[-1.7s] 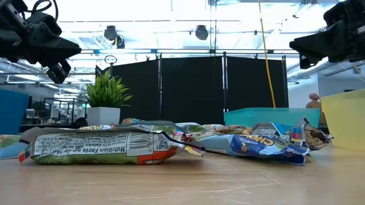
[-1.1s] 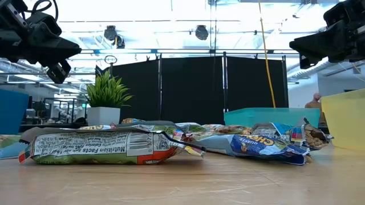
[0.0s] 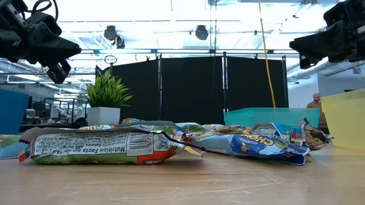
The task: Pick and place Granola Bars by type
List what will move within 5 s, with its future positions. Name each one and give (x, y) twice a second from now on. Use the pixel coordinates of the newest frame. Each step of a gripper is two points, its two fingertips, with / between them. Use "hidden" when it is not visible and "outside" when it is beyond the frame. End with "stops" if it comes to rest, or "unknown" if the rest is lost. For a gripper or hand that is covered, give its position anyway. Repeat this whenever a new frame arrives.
robot's right gripper: (296, 52)/(293, 54) (296, 52)/(293, 53) (296, 52)/(293, 54) (295, 51)/(293, 52) (294, 38)/(292, 41) (291, 46)/(289, 49) (285, 56)/(285, 58) (262, 29)/(262, 31) (219, 50)/(224, 52) (211, 103)/(220, 102) (212, 119)/(222, 119)

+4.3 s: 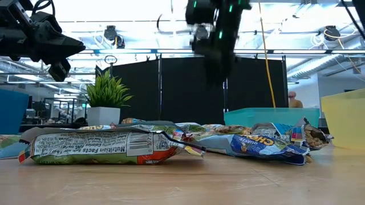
light blue granola bar: hidden hidden hidden hidden (198, 91) (206, 42) (238, 31) (307, 6) (290, 13) (249, 30) (245, 48)
robot's right gripper: (219, 88)/(226, 87) (208, 114)/(218, 114) (215, 121)/(224, 121) (219, 123)/(221, 123) (204, 81)/(204, 81) (210, 41)/(210, 42) (239, 30)/(239, 30) outside (265, 2)/(264, 2) (249, 32)/(249, 32) (247, 46)/(247, 46)

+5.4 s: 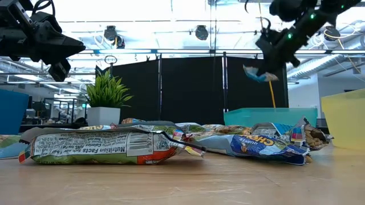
light blue granola bar: (260, 74) (265, 86) (269, 98) hidden hidden hidden hidden hidden hidden hidden hidden
light blue granola bar: (140, 124) (140, 124) (140, 124) (140, 124) (140, 124) (140, 124) (140, 124) (140, 124) (140, 124) (148, 122) (167, 54)
robot's left gripper: (85, 47)/(83, 44) (85, 47)/(83, 44) (85, 47)/(83, 44) (85, 47)/(83, 44) (86, 42)/(85, 39) (85, 46)/(83, 43) (96, 76)/(93, 72) (123, 118)/(116, 114) (140, 129)/(137, 130) (143, 127)/(143, 127) (152, 51)/(152, 51)
robot's right gripper: (264, 71)/(264, 72) (275, 91)/(275, 91) (273, 91)/(276, 91) (271, 90)/(278, 91) (251, 42)/(248, 50) (265, 16)/(256, 26) (263, 18)/(254, 27) (257, 23)/(251, 31) stops

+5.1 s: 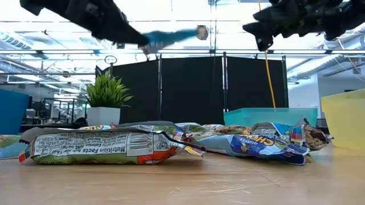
light blue granola bar: (172, 38) (178, 15) hidden (190, 3) (195, 7) (196, 10) (198, 14) (208, 24) (232, 25) (245, 29) (251, 41)
robot's left gripper: (151, 40)/(151, 40) (161, 19)/(161, 19) outside (180, 11)/(180, 11) (181, 20)/(181, 20) (182, 21)/(181, 19) (173, 15)/(170, 10) outside (105, 19)/(98, 12) (111, 53)/(108, 48) (101, 68)/(99, 63)
robot's right gripper: (253, 16)/(247, 24) (240, 21)/(235, 28) (232, 20)/(230, 23) outside outside outside (208, 3)/(208, 4) (214, 13)/(214, 13) (245, 15)/(244, 15) (250, 19)/(250, 19) (251, 31)/(251, 31)

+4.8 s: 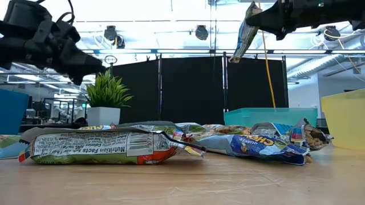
light blue granola bar: (246, 32) (258, 54) (258, 69) (258, 82) (259, 87) (259, 92) (264, 96) (269, 99) hidden hidden hidden
robot's left gripper: (106, 68)/(103, 63) (94, 59)/(92, 54) (92, 54)/(89, 49) stops
robot's right gripper: (250, 22)/(250, 22) (260, 41)/(261, 41) (255, 41)/(255, 41) (259, 74)/(259, 74) (259, 79)/(259, 79) (256, 77)/(259, 79) (252, 72)/(257, 76) (257, 81)/(263, 86) (256, 80)/(262, 86) (247, 67)/(250, 75) (238, 32)/(231, 47)

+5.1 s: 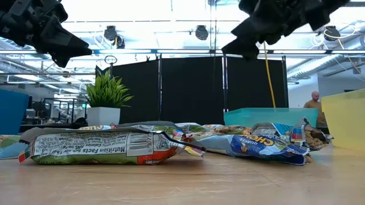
tan and green granola bar: (226, 130) (226, 130) (226, 130) (225, 130) (222, 122) (219, 85) (232, 60) (243, 55) (246, 52) (255, 69) (263, 90)
robot's right gripper: (234, 37)/(228, 50) (238, 108)/(241, 109) (239, 116)/(243, 116) (241, 122)/(245, 122) (246, 122)/(246, 122) (240, 75)/(240, 75) (253, 62)/(253, 62) (260, 57)/(260, 57) (258, 50)/(258, 50) (273, 69)/(273, 69) (273, 89)/(273, 89)

